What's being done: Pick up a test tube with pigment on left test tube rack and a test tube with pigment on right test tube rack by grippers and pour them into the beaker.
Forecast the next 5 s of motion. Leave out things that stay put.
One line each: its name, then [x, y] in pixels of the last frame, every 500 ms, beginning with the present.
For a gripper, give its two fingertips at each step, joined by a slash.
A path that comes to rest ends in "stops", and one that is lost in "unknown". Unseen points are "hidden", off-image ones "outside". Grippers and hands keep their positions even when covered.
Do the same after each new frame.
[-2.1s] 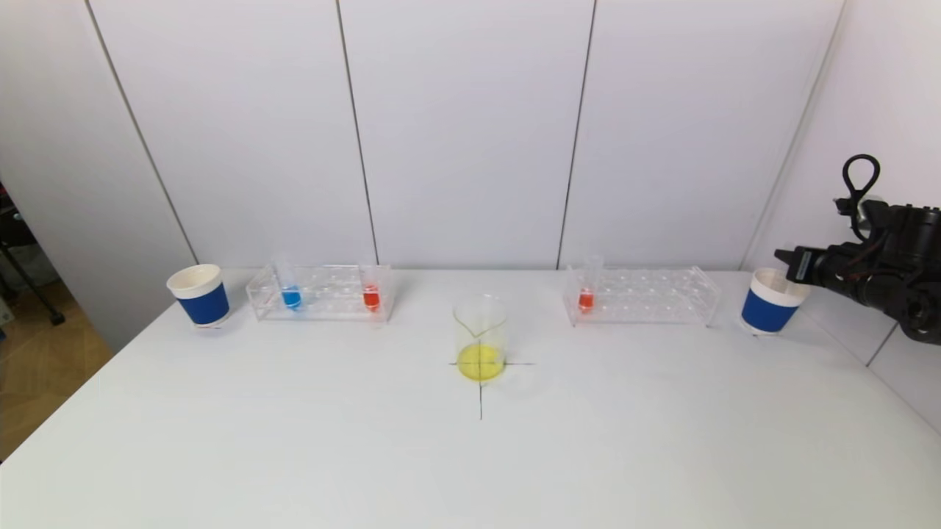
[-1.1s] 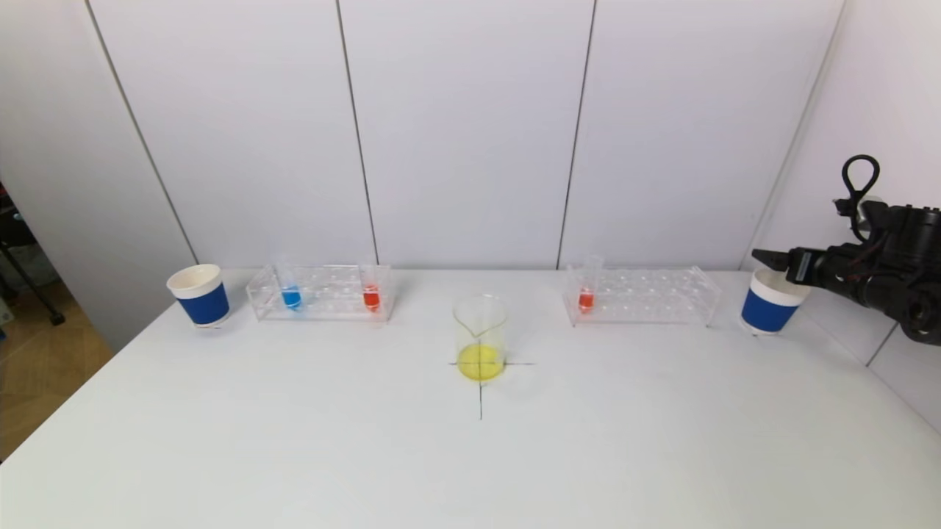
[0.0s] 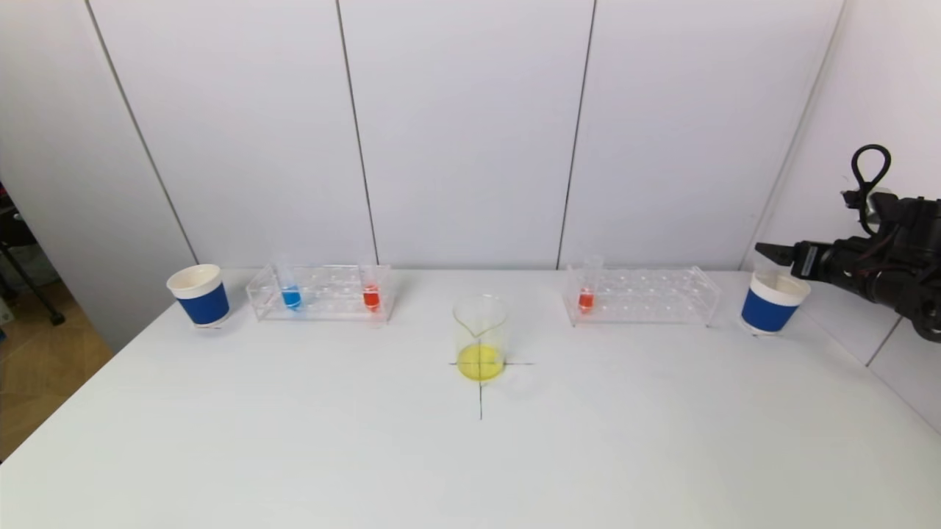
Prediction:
robot's right gripper: [763, 240]/[824, 248] [758, 219]/[825, 223] [794, 233]/[873, 230] outside outside outside outside outside outside stops

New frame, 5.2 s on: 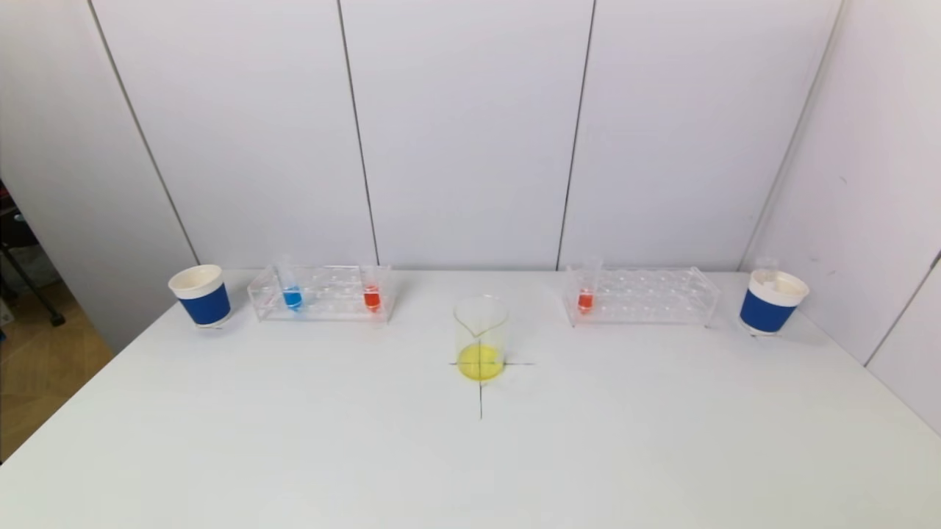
robot's left gripper: outside outside outside outside outside/[42, 197] [104, 202]/[197, 202] [197, 218]/[267, 221] [219, 238]/[278, 242] [231, 253]/[286, 257] [236, 259]/[289, 261] [242, 252]/[294, 256]

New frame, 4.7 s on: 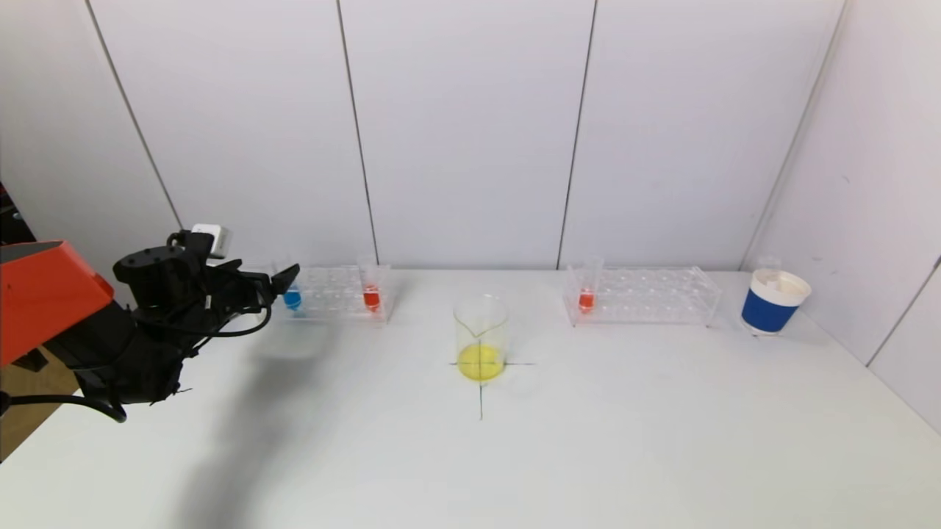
robot's left gripper: [237, 258]/[290, 261] [247, 249]/[299, 253] [251, 247]/[303, 251] [252, 249]/[303, 253] [248, 251]/[300, 255] [249, 254]/[301, 258] stops

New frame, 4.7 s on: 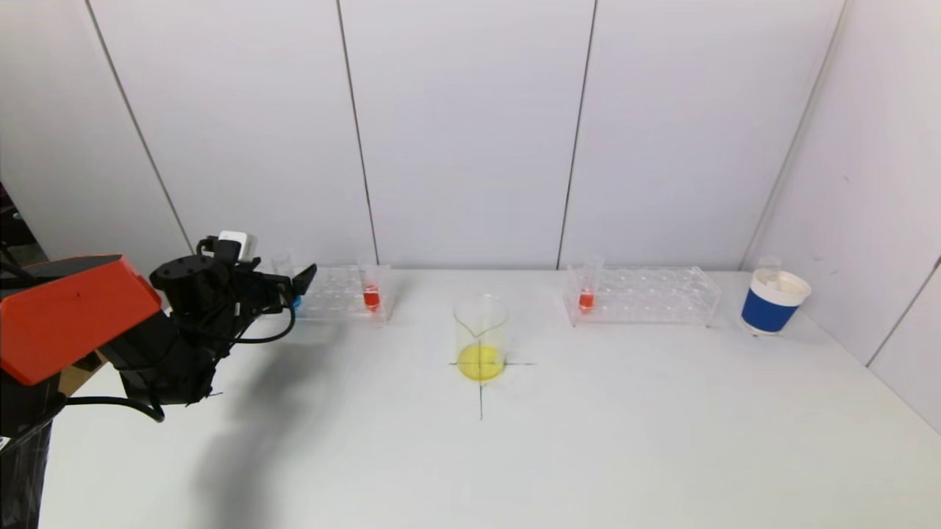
test tube with blue pigment: [288, 284] [288, 284] [288, 283] [288, 282] [288, 282] [286, 277] [283, 263] [279, 249] [274, 224] [287, 181] [325, 162]
robot's left gripper: [256, 256]/[308, 261] [255, 255]/[307, 259] [269, 257]/[294, 259] [275, 257]/[287, 258] [276, 257]/[287, 258] [274, 251]/[286, 252] [271, 236]/[282, 237] [266, 220]/[278, 221] [260, 193]/[273, 194] [276, 143]/[289, 146] [320, 123]/[334, 129]

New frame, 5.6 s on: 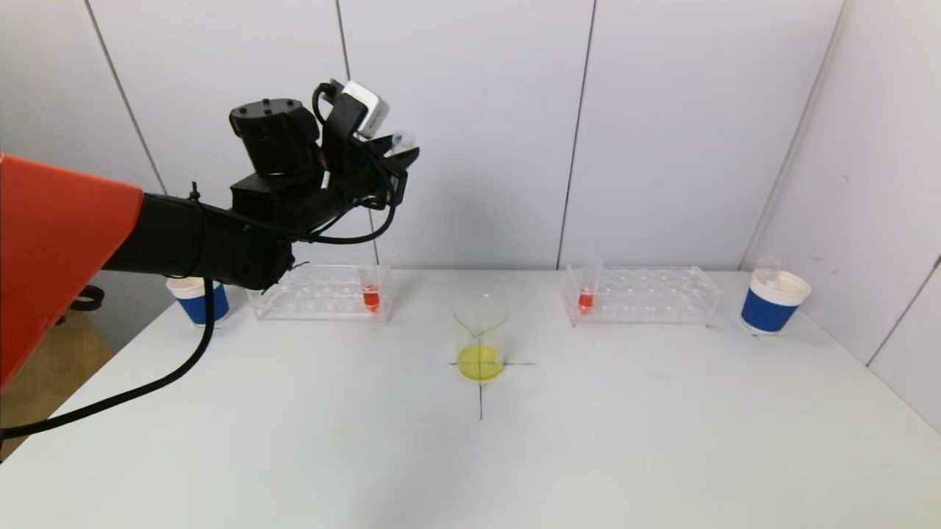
test tube with blue pigment: [396, 170] [409, 192] [432, 204] [440, 221] [445, 229] [453, 235] [461, 241] [462, 248] [461, 254] stops
robot's left gripper: [398, 132]/[411, 140] [416, 155]/[427, 165] [444, 170]/[453, 182] [459, 192]/[466, 206] [471, 204]/[476, 219] [478, 212]/[482, 227] [483, 222]/[486, 237] [483, 229]/[486, 245] [481, 240]/[483, 255] [478, 245]/[480, 261] [479, 249]/[480, 264]

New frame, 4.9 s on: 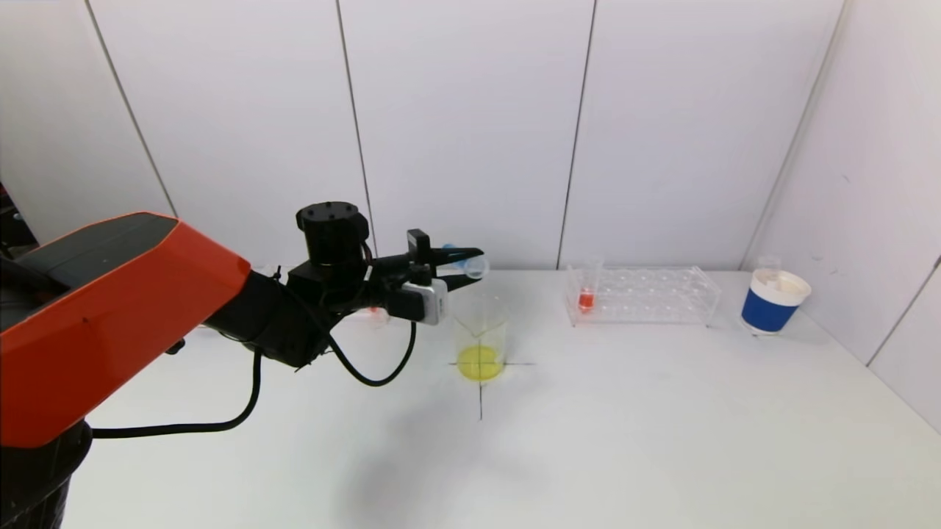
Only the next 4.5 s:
test tube with blue pigment: [463, 260] [462, 260] [459, 266] [457, 272] [455, 278] [454, 280] [453, 273] [454, 267] stops
robot's left gripper: [480, 248]/[481, 264] [478, 250]/[479, 264] [476, 257]/[475, 271] [475, 264]/[474, 278] [474, 268]/[472, 281] [473, 274]/[470, 286] [472, 269]/[469, 281] [472, 263]/[468, 275] stops

